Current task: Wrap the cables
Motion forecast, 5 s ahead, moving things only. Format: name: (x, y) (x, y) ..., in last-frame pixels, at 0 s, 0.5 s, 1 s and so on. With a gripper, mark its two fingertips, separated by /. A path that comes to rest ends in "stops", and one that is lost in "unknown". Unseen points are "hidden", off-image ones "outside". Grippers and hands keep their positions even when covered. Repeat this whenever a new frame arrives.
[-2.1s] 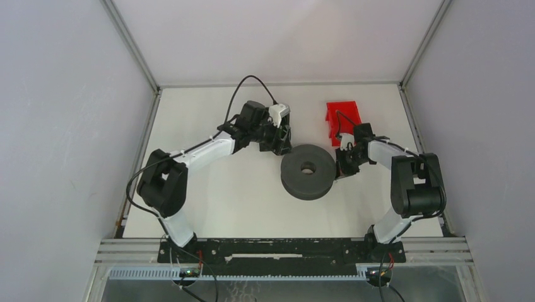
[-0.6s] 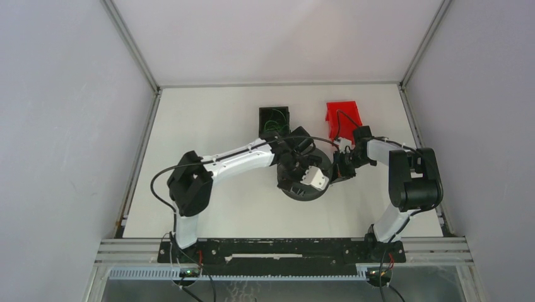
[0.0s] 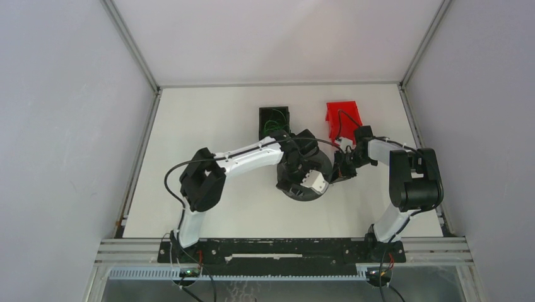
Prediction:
dark grey spool: (305, 174) (301, 172) (301, 166) (300, 164) (300, 161) stops
robot's left gripper: (302, 177)/(291, 194) (300, 175)/(298, 193) (304, 168)/(312, 184) (305, 164)/(316, 178) (305, 161)/(317, 173) stops
robot's right gripper: (329, 182)/(329, 182) (326, 180)/(326, 180) (324, 176)/(324, 176) (323, 176)/(323, 176) (323, 174)/(323, 174) (317, 172)/(317, 172) (317, 170)/(317, 170) (315, 165)/(315, 165) stops

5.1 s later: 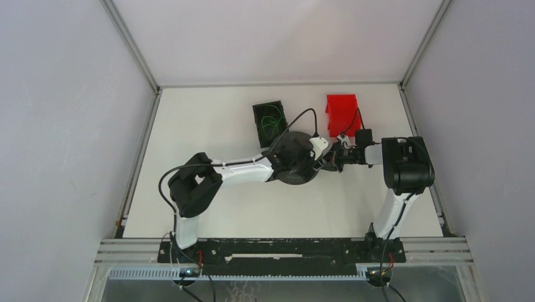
robot's left gripper: (303, 160)/(315, 172) (303, 159)/(315, 172) (300, 162)/(310, 176) (297, 152)/(309, 170) (253, 154)/(267, 164) (259, 173)/(268, 174) (267, 171)/(269, 171) (269, 162)/(269, 162) (270, 153)/(270, 153) (273, 138)/(273, 138) (256, 145)/(263, 152)
robot's right gripper: (313, 165)/(313, 165) (317, 164)/(318, 166) (322, 165)/(325, 167) (327, 164)/(331, 165) (334, 148)/(338, 149) (341, 145)/(346, 145) (342, 146)/(346, 146) (344, 146)/(347, 146) (340, 147)/(343, 147) (314, 146)/(321, 144) (309, 148)/(316, 143)

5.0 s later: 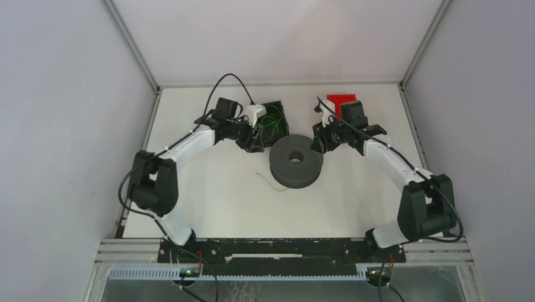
dark grey spool: (296, 161) (296, 161) (296, 161) (296, 161) (296, 161) (298, 162) (303, 159) (302, 159) (297, 161) (276, 172) (269, 176)
robot's left gripper: (258, 145)/(264, 150) (247, 160)/(248, 180) (260, 172)/(256, 185) (259, 164)/(259, 164) (251, 145)/(251, 145) (254, 132)/(254, 132) (259, 126)/(259, 126) (263, 133)/(263, 133) (261, 147)/(261, 147) (250, 154)/(250, 154) (252, 151)/(252, 151)
robot's right gripper: (311, 148)/(317, 143) (309, 151)/(315, 146) (317, 150)/(323, 146) (306, 152)/(313, 148) (296, 162)/(300, 159) (294, 164)/(297, 161) (310, 152)/(315, 150) (319, 147)/(329, 146) (309, 146)/(318, 145) (288, 157)/(293, 153) (282, 158)/(286, 152)

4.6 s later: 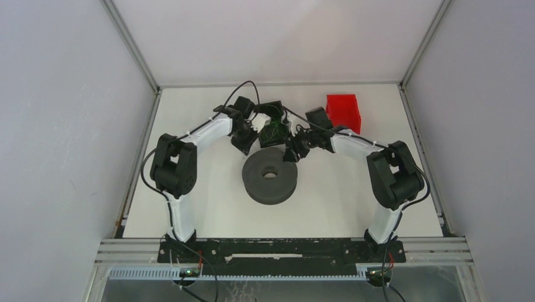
robot's left gripper: (248, 154)/(248, 154) (254, 150)/(254, 150) (262, 148)/(262, 148) (266, 146)/(266, 146) (268, 146)/(268, 146) (268, 146)/(268, 146) (268, 146)/(268, 146) (266, 144)/(268, 146) (264, 135)/(268, 141) (259, 146)/(264, 152) (259, 140)/(264, 147)
robot's right gripper: (283, 160)/(287, 154) (283, 155)/(288, 150) (283, 148)/(289, 146) (274, 142)/(278, 142) (270, 143)/(273, 143) (269, 144)/(270, 144) (269, 143)/(269, 143) (274, 145)/(274, 145) (284, 151)/(284, 151) (288, 159)/(288, 159) (289, 169)/(289, 169)

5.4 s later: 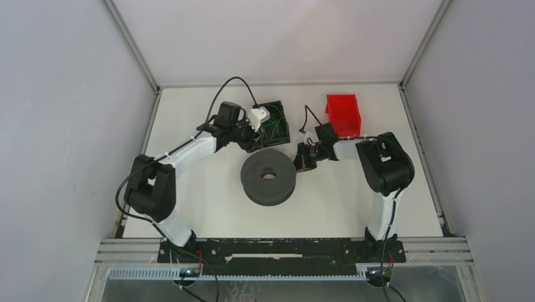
dark grey spool: (268, 177) (269, 178) (269, 177) (267, 172) (264, 164) (261, 161) stops
robot's left gripper: (257, 141)/(262, 147) (255, 154)/(262, 170) (269, 178)/(268, 202) (262, 175)/(262, 197) (258, 162)/(261, 183) (255, 159)/(259, 181) (255, 154)/(259, 177) (224, 131)/(240, 150) (162, 126)/(189, 126) (160, 133)/(187, 132) (160, 134)/(188, 134)
robot's right gripper: (289, 172)/(289, 172) (289, 172)/(289, 172) (288, 173)/(288, 173) (288, 171)/(288, 171) (286, 155)/(286, 155) (290, 152)/(292, 153) (308, 150)/(312, 150) (335, 133)/(348, 128) (357, 133)/(381, 128) (361, 131)/(386, 125) (363, 129)/(389, 124)

